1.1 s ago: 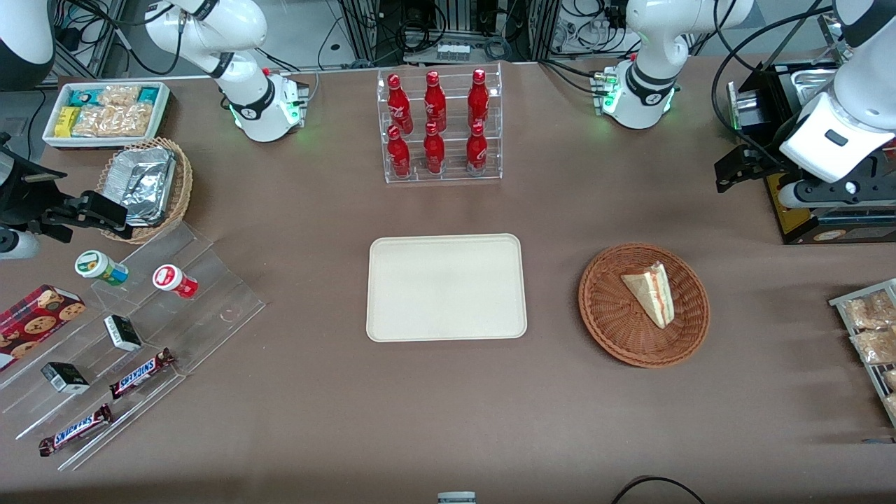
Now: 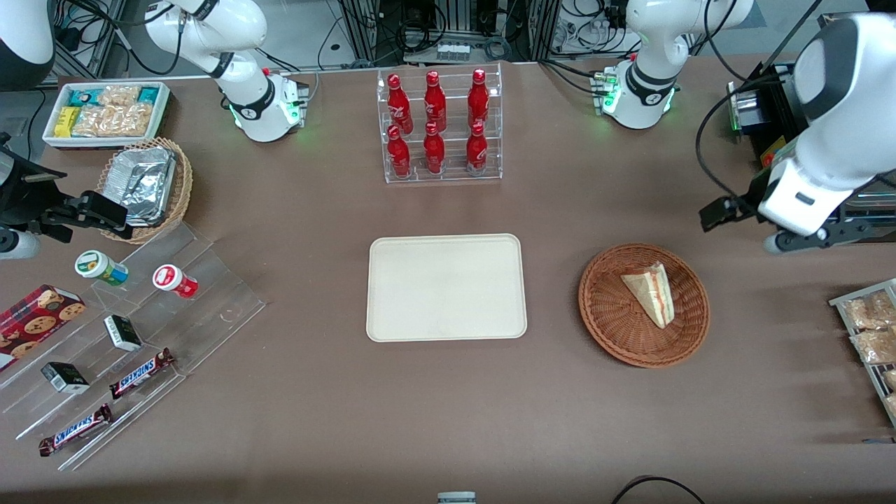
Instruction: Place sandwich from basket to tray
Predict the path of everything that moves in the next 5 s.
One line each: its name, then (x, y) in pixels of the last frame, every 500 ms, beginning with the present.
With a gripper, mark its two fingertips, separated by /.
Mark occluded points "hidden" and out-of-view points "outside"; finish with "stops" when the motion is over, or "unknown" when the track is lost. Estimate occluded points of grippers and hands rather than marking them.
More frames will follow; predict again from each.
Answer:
wrapped triangular sandwich: (651, 293) (651, 293) (651, 293) (651, 293) (651, 293) (651, 295) (651, 297) (653, 292) (640, 284) (605, 282) (538, 279)
gripper: (706, 228)/(755, 218) (681, 264)/(723, 248) (661, 274)/(701, 259) (646, 278)/(682, 264) (641, 284)/(676, 271) (639, 292)/(670, 279) (648, 289)/(659, 284) (655, 285)/(660, 283) (648, 267)/(654, 265) (608, 258)/(615, 259) (541, 255)/(548, 256)

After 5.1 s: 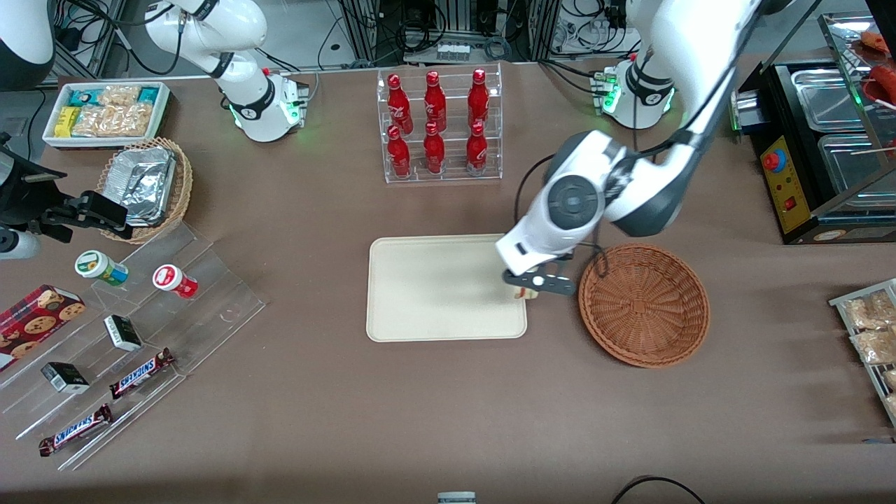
wrapped triangular sandwich: (525, 279) (492, 288) (486, 291) (481, 294) stops
gripper: (531, 255)/(537, 256) (495, 268)/(501, 269) (480, 280)/(486, 281) (480, 284)/(486, 285) (469, 283)/(491, 285) (458, 285)/(496, 288) (469, 293)/(510, 294) (506, 295)/(553, 292) (579, 302)/(629, 290) (635, 291)/(686, 273) (681, 261)/(735, 247)

